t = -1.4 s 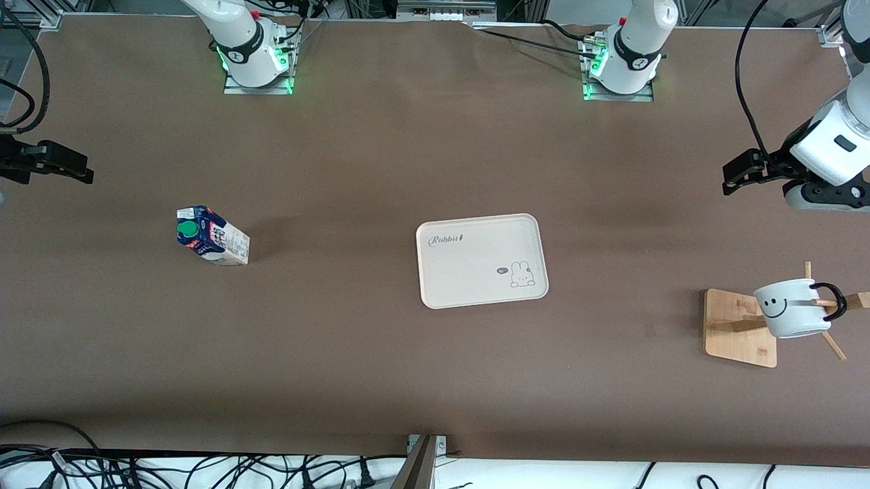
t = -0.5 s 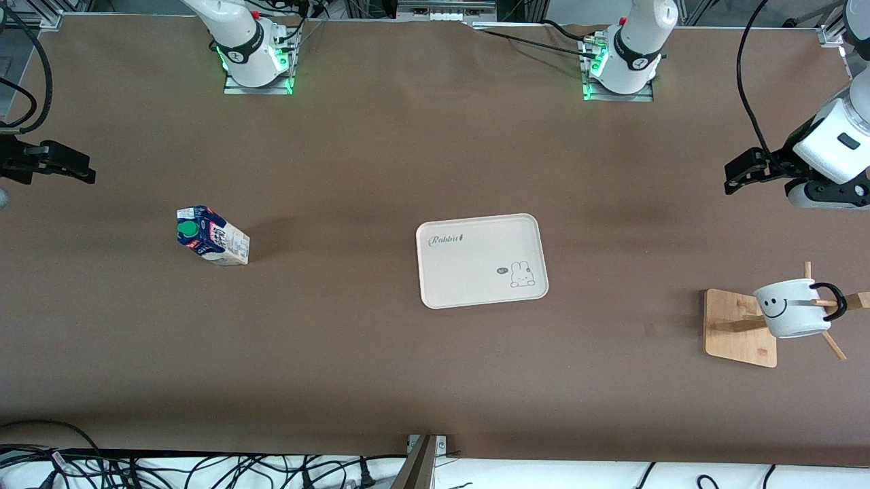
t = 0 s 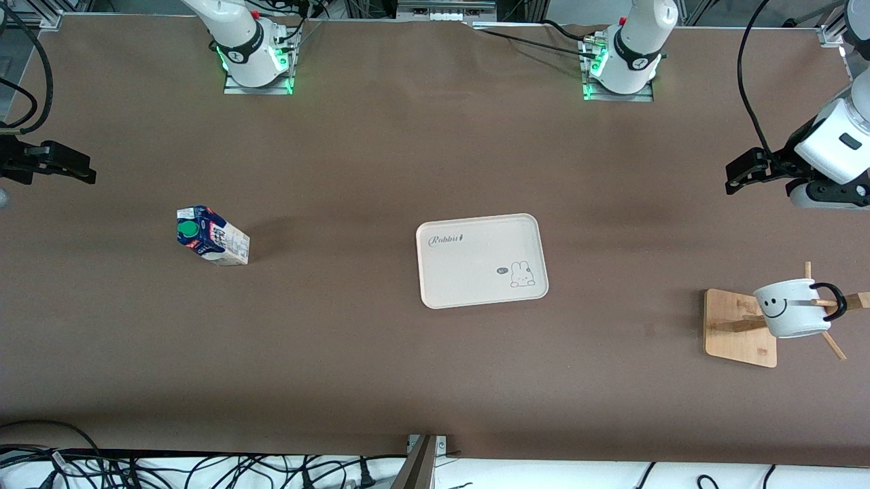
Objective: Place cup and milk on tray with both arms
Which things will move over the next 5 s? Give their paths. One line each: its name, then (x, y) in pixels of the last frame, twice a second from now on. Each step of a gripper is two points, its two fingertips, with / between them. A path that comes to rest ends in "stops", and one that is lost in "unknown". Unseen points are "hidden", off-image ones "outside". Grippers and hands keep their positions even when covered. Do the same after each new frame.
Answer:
robot's left gripper: (729, 189)/(784, 192) (728, 188)/(783, 191) (759, 193)/(814, 192) (752, 237)/(804, 236) (723, 254)/(770, 254) (719, 271)/(766, 271) (715, 275)/(762, 275) (718, 278)/(767, 279) (724, 283)/(772, 283) (723, 290)/(770, 290) (740, 297)/(790, 297)
robot's right gripper: (33, 179)/(91, 179) (63, 187)/(116, 184) (120, 223)/(169, 220) (142, 247)/(187, 246) (150, 242)/(192, 243) (157, 239)/(197, 240) (160, 237)/(200, 238) (166, 230)/(205, 231) (169, 229)/(207, 230) (173, 228)/(211, 229) (185, 228)/(206, 228)

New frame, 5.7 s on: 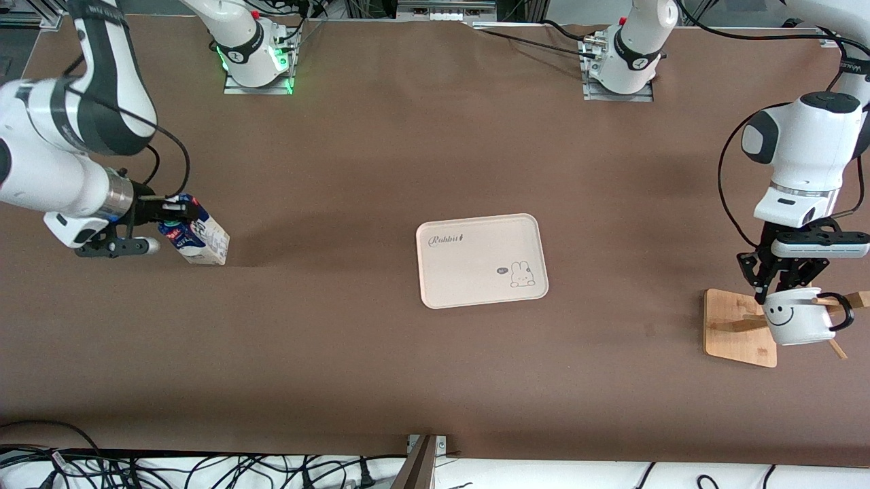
blue and white milk carton: (194, 232) (226, 222) (289, 213) (351, 191) (400, 219) (414, 234) (437, 244) (445, 249) stops
white smiley mug: (802, 316) (804, 317) (805, 319) (793, 321) (748, 320) (710, 303) (690, 278) (665, 261) (638, 247) (610, 237) (571, 241)
robot's left gripper: (760, 302)/(777, 303) (763, 303)/(767, 303) (764, 303)/(768, 303) (751, 305)/(755, 306) (714, 299)/(718, 299) (684, 277)/(688, 278) (670, 251)/(674, 251) (650, 233)/(654, 233) (625, 228)/(628, 228) (597, 224)/(600, 224) (556, 232)/(559, 231)
robot's right gripper: (178, 220)/(190, 219) (207, 203)/(220, 200) (271, 190)/(282, 186) (336, 167)/(347, 162) (392, 193)/(403, 190) (404, 213)/(415, 210) (444, 218)/(454, 216) (435, 230)/(445, 228) (437, 239)/(447, 237) (435, 243)/(459, 239) (419, 244)/(460, 238)

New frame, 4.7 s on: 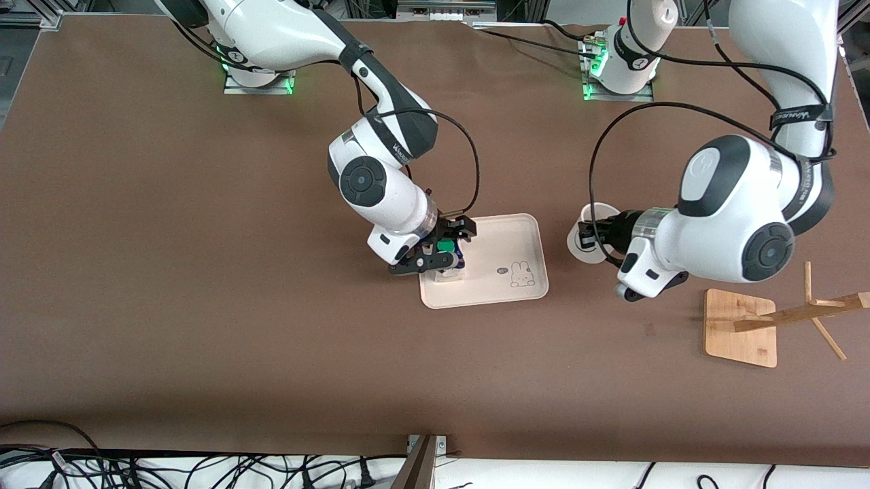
white smiley mug: (594, 235) (549, 247) (531, 246) stops
robot's left gripper: (580, 226)/(583, 225) (533, 240)/(535, 239) (512, 236)/(515, 235) (508, 237)/(511, 236) (500, 241)/(518, 239) (503, 253)/(534, 249) (601, 248)/(644, 237) (697, 188)/(750, 183) (703, 183)/(756, 177) stops
robot's right gripper: (429, 245)/(467, 239) (387, 220)/(433, 212) (285, 180)/(338, 178) (218, 206)/(271, 208) (114, 231)/(166, 236) (51, 230)/(104, 234) (44, 228)/(98, 232) (33, 216)/(97, 216) (26, 221)/(89, 222) (34, 225)/(93, 226) (35, 228)/(94, 228)

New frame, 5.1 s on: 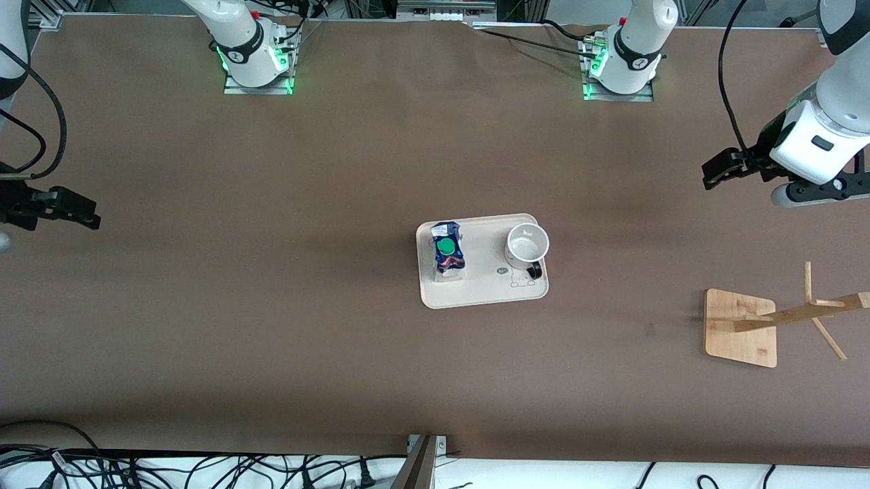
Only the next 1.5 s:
robot's right gripper: (37, 225)/(95, 224) (39, 201)/(97, 196) stops

